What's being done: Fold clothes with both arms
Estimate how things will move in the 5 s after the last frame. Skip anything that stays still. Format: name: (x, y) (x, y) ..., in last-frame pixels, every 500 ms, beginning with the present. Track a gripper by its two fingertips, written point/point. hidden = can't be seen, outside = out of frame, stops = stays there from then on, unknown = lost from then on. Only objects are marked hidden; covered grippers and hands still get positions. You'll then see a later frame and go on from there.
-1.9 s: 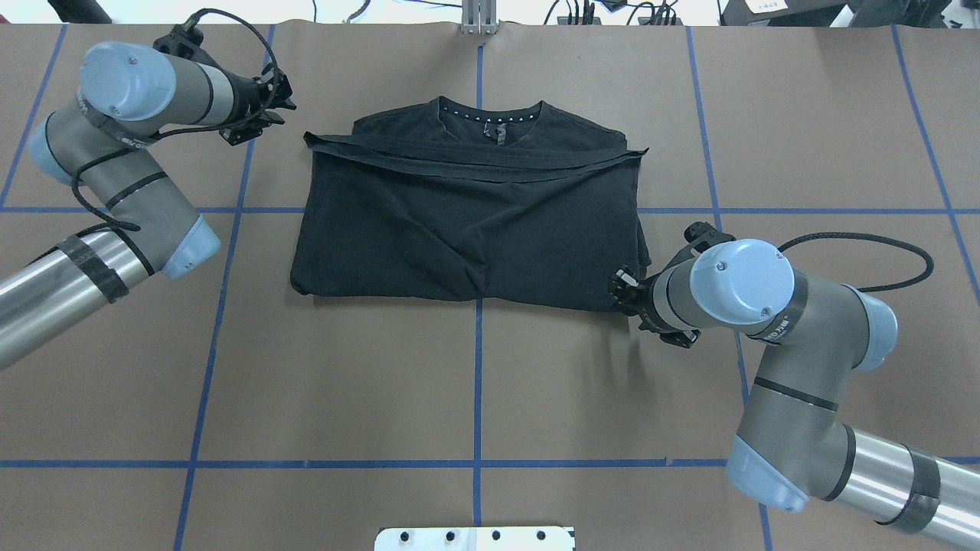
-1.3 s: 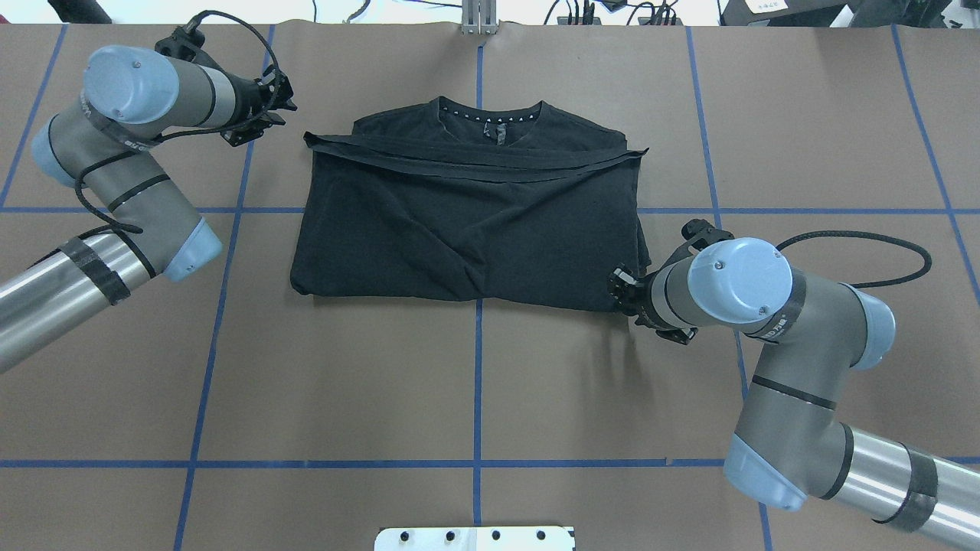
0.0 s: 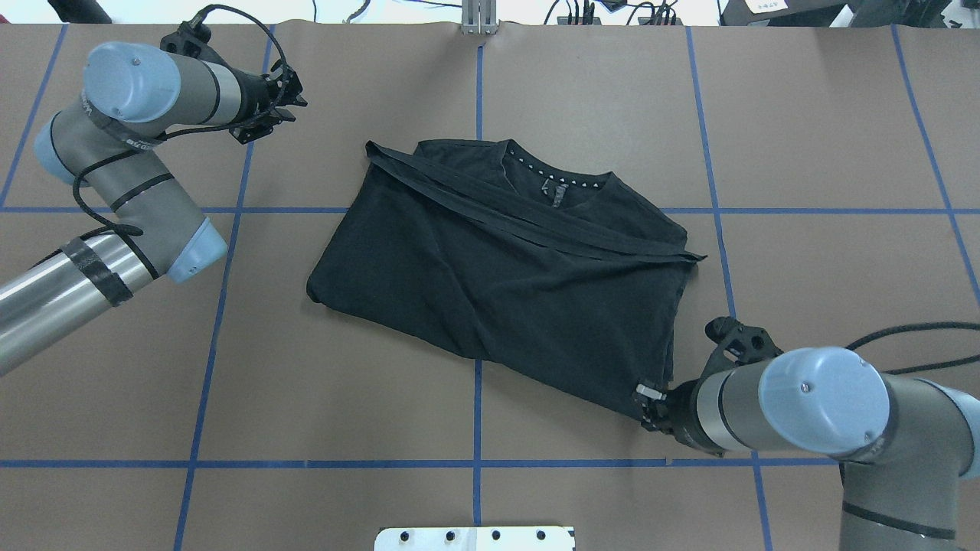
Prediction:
black t-shirt: (513, 271) (535, 323) (551, 360) (551, 360) (551, 360) (551, 360) (551, 360) (551, 360) (551, 359) (539, 340) (508, 300)
robot's left gripper: (296, 115)/(306, 101) (298, 133)/(308, 119) (310, 194)/(321, 178) (321, 289)/(334, 271) (330, 314)/(345, 296) (332, 336)/(348, 317) (338, 350)/(354, 332) (347, 342)/(347, 341) (348, 331)/(348, 331) (343, 259)/(343, 259) (348, 165)/(348, 165)
robot's right gripper: (650, 448)/(651, 448) outside (629, 545)/outside (605, 368)/(657, 415) (602, 275)/(648, 321) (601, 265)/(645, 310) stops

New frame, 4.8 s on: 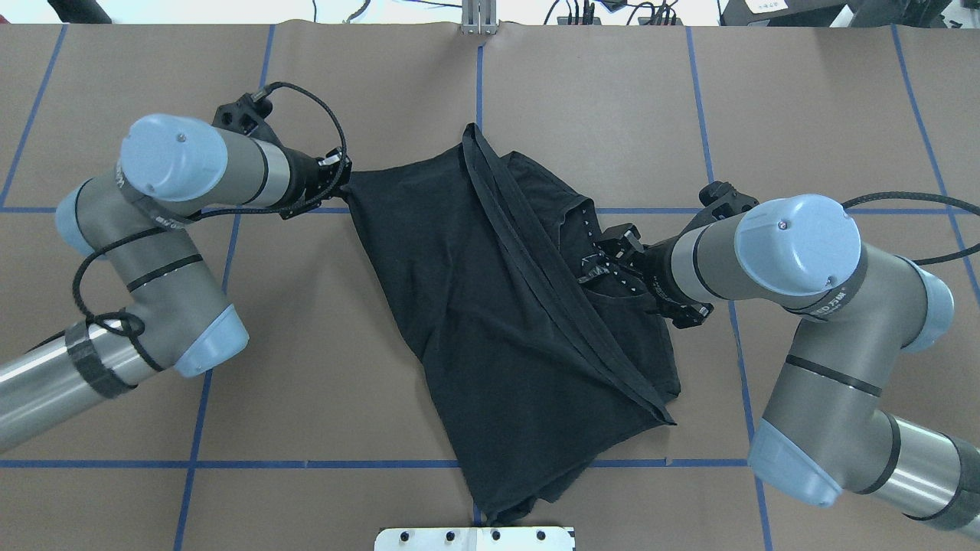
black t-shirt: (514, 309) (493, 278) (484, 265) stops
robot's left gripper: (345, 191)/(345, 191) (373, 121)/(373, 121) (384, 97)/(385, 97) (351, 112)/(368, 102) (296, 144)/(327, 129) (258, 157)/(293, 143) (246, 163)/(281, 150) stops
robot's right gripper: (604, 261)/(648, 305) (605, 258)/(649, 303) (604, 258)/(648, 302) (578, 260)/(623, 304) (541, 324)/(595, 344) (540, 362)/(591, 353) (542, 377)/(573, 361) (537, 380)/(565, 363) (542, 380)/(561, 367) (542, 382)/(560, 370) (550, 379)/(553, 377)

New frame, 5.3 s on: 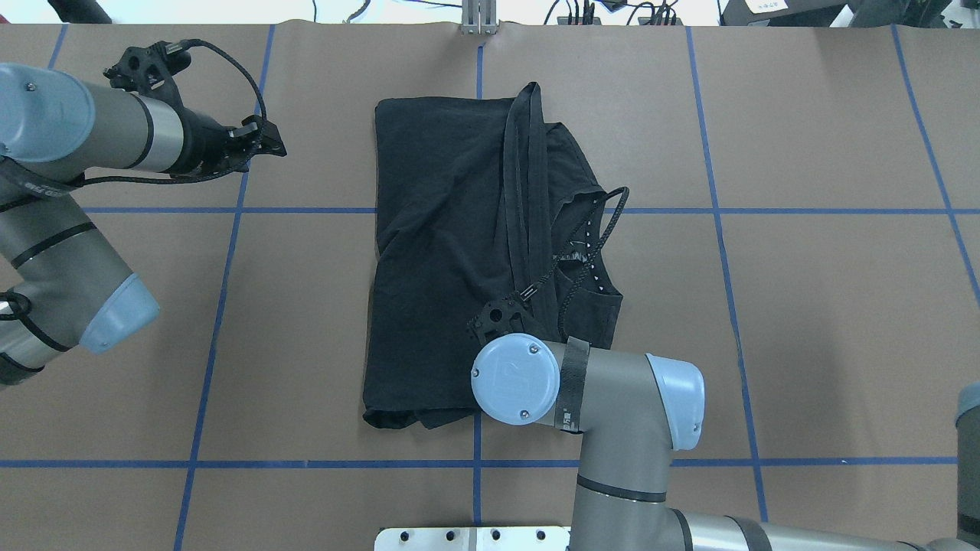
black t-shirt: (482, 262) (491, 266) (498, 274) stops
robot's right gripper: (556, 371)/(556, 370) (607, 370)/(607, 370) (613, 390)/(614, 390) (588, 391)/(635, 376) (567, 361)/(626, 344) (558, 329)/(613, 312) (569, 306)/(622, 288) (586, 288)/(638, 268) (607, 287)/(660, 266) (581, 274)/(637, 259) (553, 252)/(608, 240)

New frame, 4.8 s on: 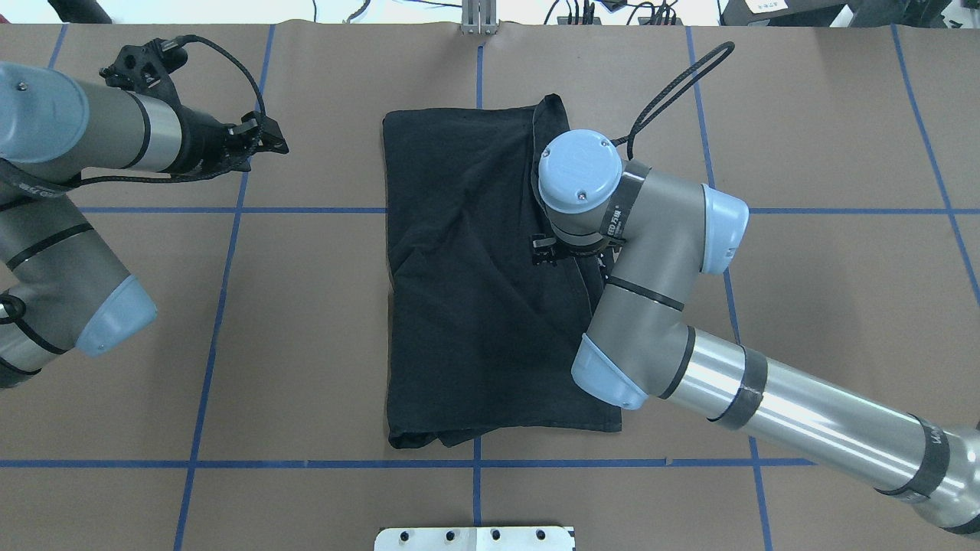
robot's right gripper: (556, 259)/(612, 246) (556, 232)/(608, 221) (575, 218)/(629, 206) (573, 263)/(632, 272) (558, 298)/(607, 334) (566, 325)/(602, 367) (582, 344)/(617, 385) (587, 356)/(622, 394) (589, 361)/(621, 396) (596, 368)/(617, 390) (605, 377)/(609, 382)

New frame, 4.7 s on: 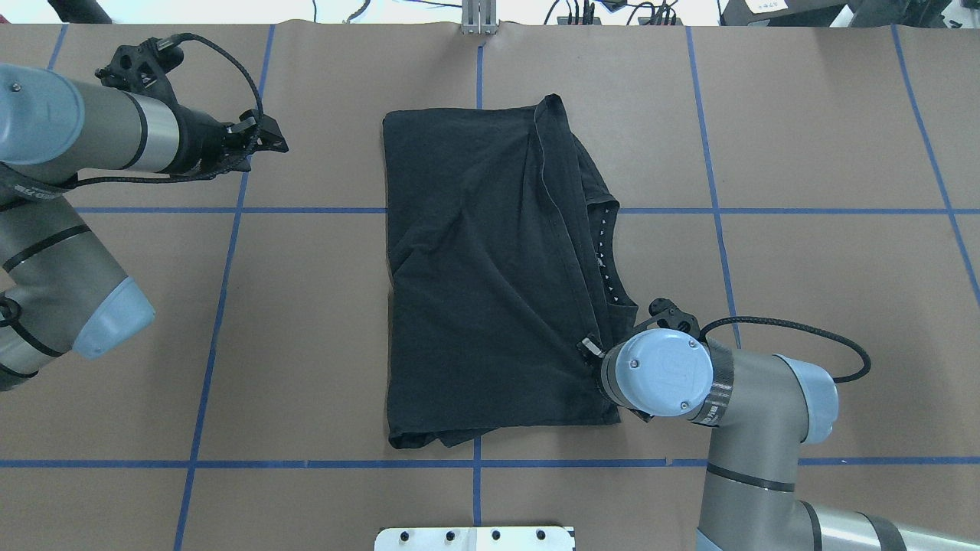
robot's left gripper: (249, 164)/(284, 146) (250, 164)/(284, 146) (258, 172)/(289, 148) (320, 266)/(344, 234) (344, 372)/(368, 344) (350, 399)/(373, 370) (368, 422)/(391, 394) (375, 447)/(398, 421) (380, 451)/(402, 426) (382, 450)/(403, 428) (393, 441)/(401, 432)

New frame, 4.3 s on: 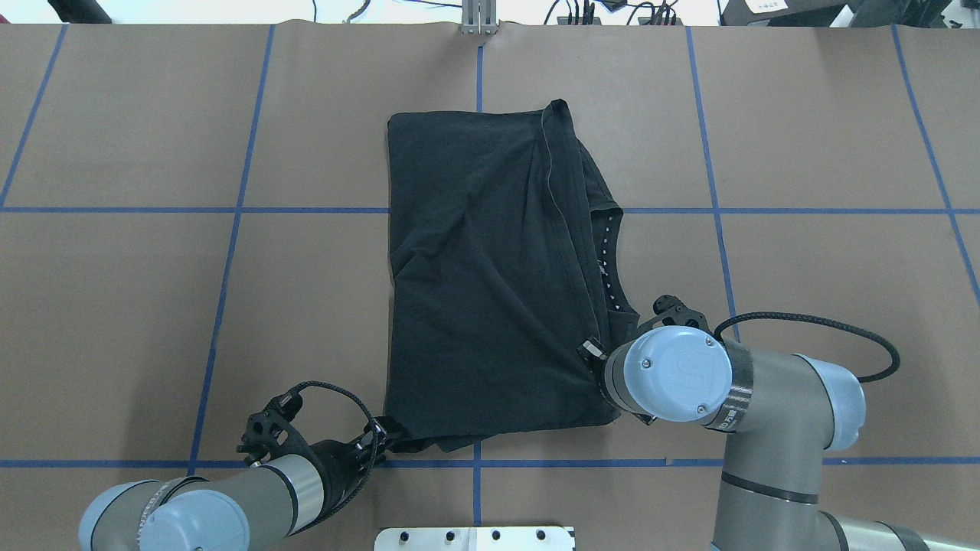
black t-shirt: (501, 279) (501, 279) (501, 279) (501, 279) (501, 315) (501, 334) (500, 310) (499, 279) (499, 265) (496, 262) (494, 247)
robot's left gripper: (382, 450)/(403, 428) (386, 449)/(404, 429) (398, 433)/(398, 432) (392, 435)/(393, 434) (397, 476)/(397, 475) (401, 482)/(401, 481) (393, 352)/(394, 351) (383, 273)/(384, 272) (387, 231)/(387, 230) (387, 196)/(388, 195) (374, 145)/(376, 142)
robot's right gripper: (605, 381)/(607, 383) (605, 381)/(608, 383) (605, 381)/(608, 384) (606, 382)/(608, 384) (618, 398)/(621, 401) (626, 412)/(629, 415) (611, 332)/(613, 336) (593, 261)/(595, 265) (574, 230)/(576, 232) (558, 207)/(560, 210) (560, 169)/(563, 172)

